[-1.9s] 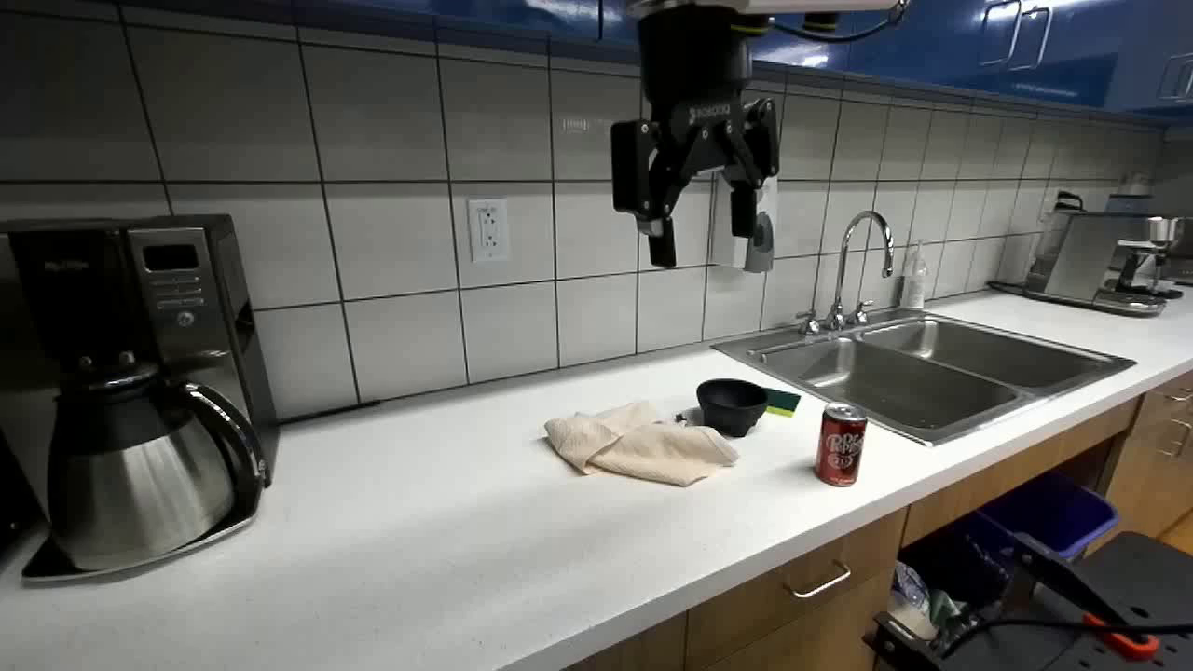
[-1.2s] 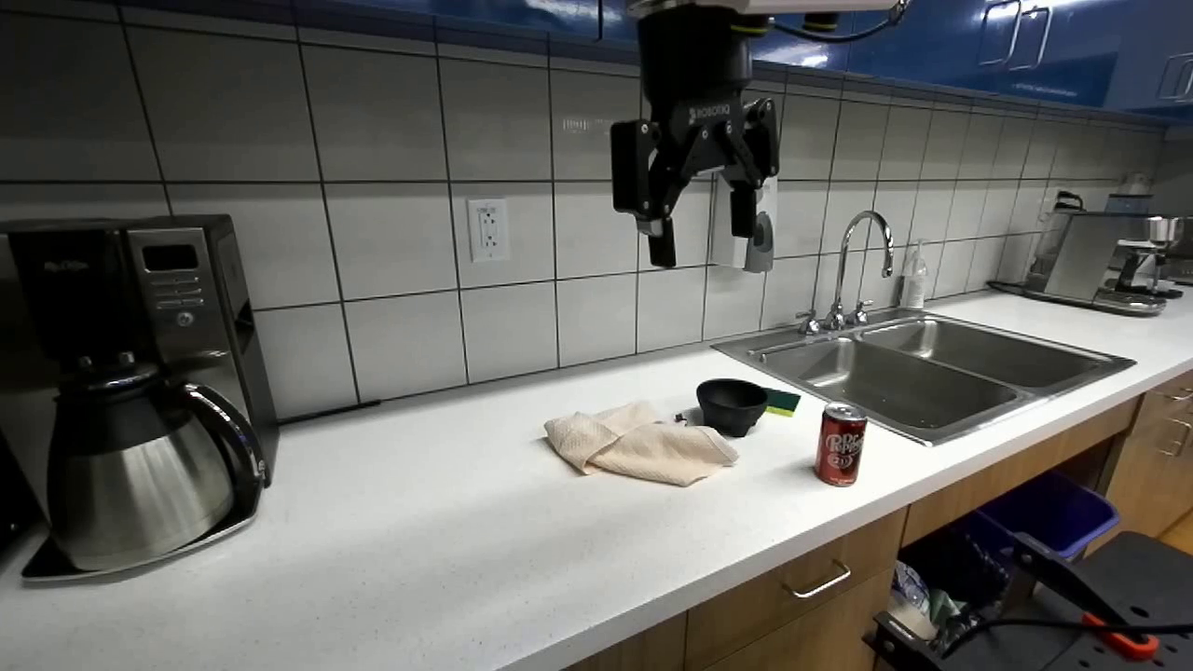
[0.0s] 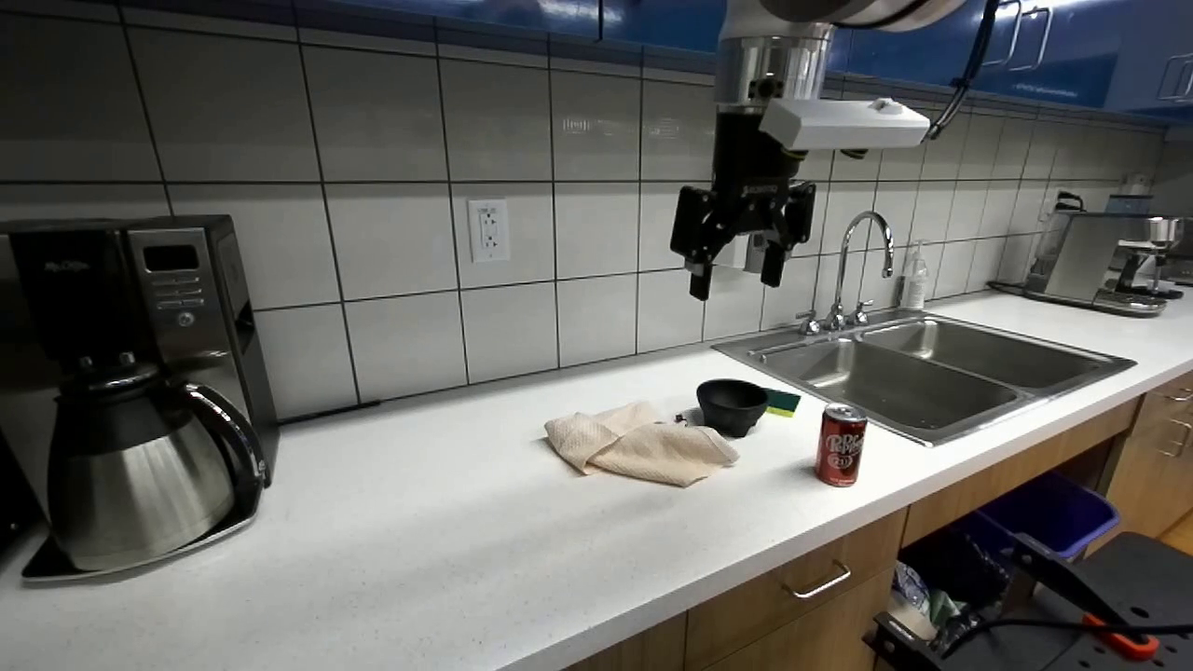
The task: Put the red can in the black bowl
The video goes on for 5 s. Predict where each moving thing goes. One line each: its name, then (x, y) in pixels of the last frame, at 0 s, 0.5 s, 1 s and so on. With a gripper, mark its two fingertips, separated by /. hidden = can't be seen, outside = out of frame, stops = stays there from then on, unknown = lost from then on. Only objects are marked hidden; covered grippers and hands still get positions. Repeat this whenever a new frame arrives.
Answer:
gripper: (764, 282)/(701, 296) (795, 300)/(735, 313) (817, 325)/(759, 339) (841, 344)/(783, 358) (853, 363)/(796, 375) (861, 377)/(803, 387) (867, 389)/(810, 400) (872, 407)/(814, 420) (874, 419)/(817, 432) (873, 429)/(815, 440) (862, 441)/(821, 448)

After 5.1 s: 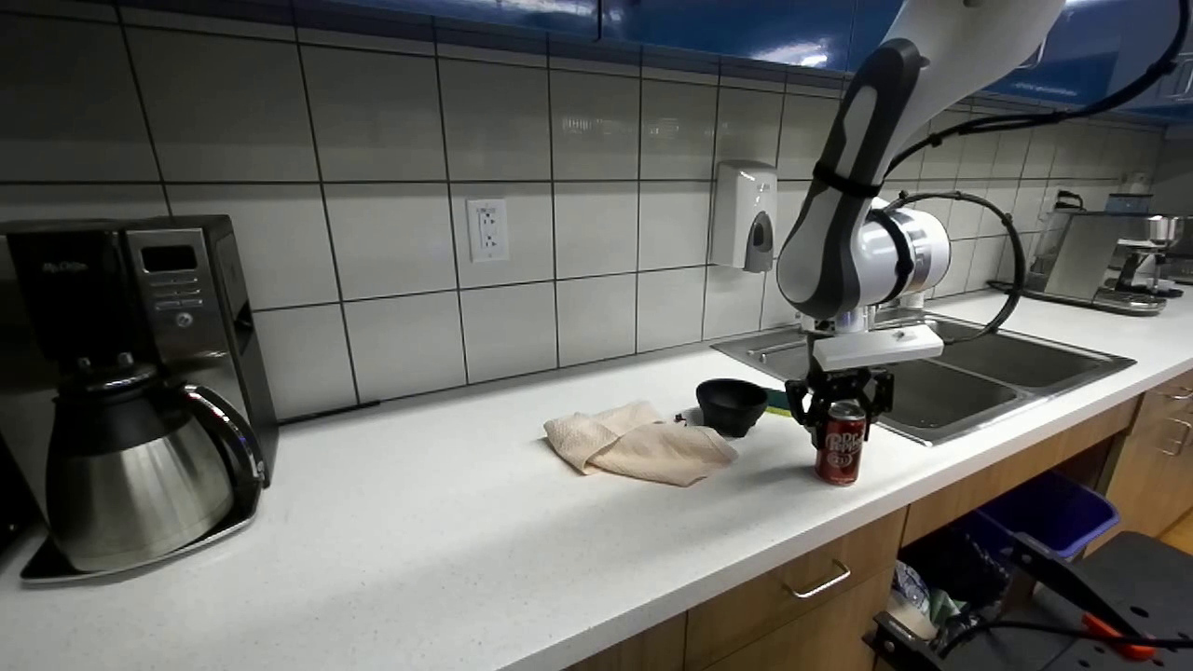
red soda can: (843, 444) (834, 438) (814, 405) (803, 375) (786, 359) (767, 355) (748, 353) (737, 363) (727, 375) (723, 377) (731, 388)
gripper: (861, 441)/(821, 448) (853, 436)/(813, 444) (831, 403)/(793, 410) (822, 372)/(784, 378) (806, 355)/(768, 361) (782, 349)/(744, 354) (765, 349)/(729, 355) (749, 361)/(715, 367) (742, 374)/(709, 381) (742, 370)/(704, 378) (744, 361)/(696, 370)

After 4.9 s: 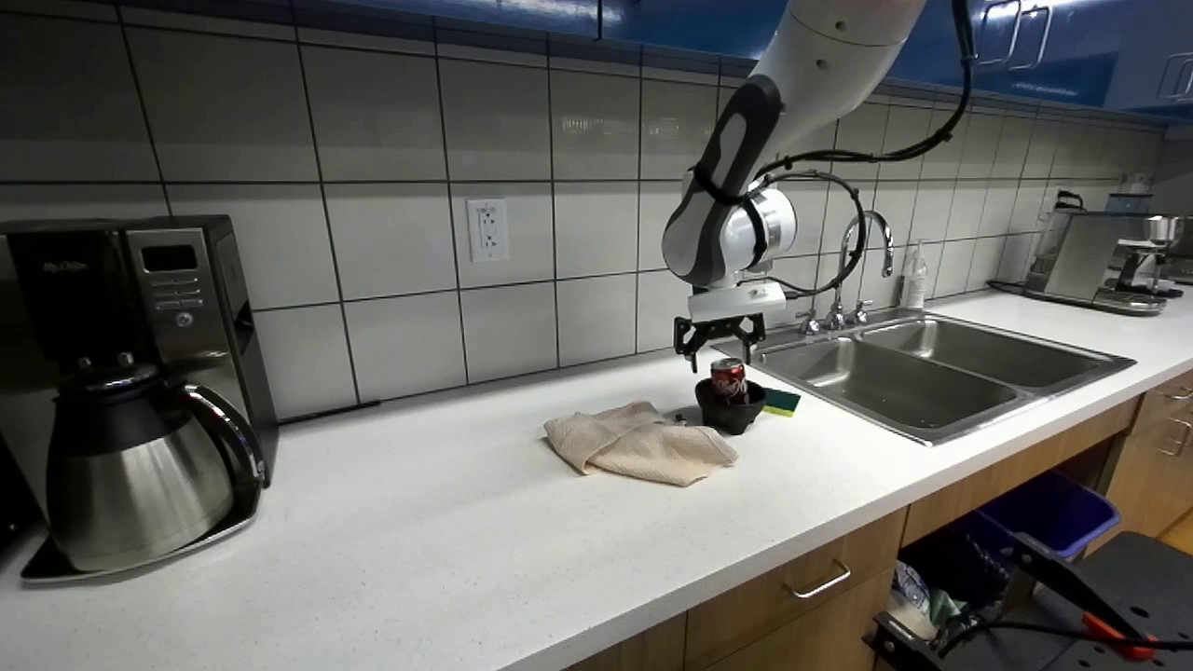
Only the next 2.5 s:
gripper: (745, 362)/(697, 371) (740, 350)/(692, 360) (760, 340)/(710, 351) (800, 348)/(745, 359) (834, 354)/(774, 366) (864, 359)/(804, 372)

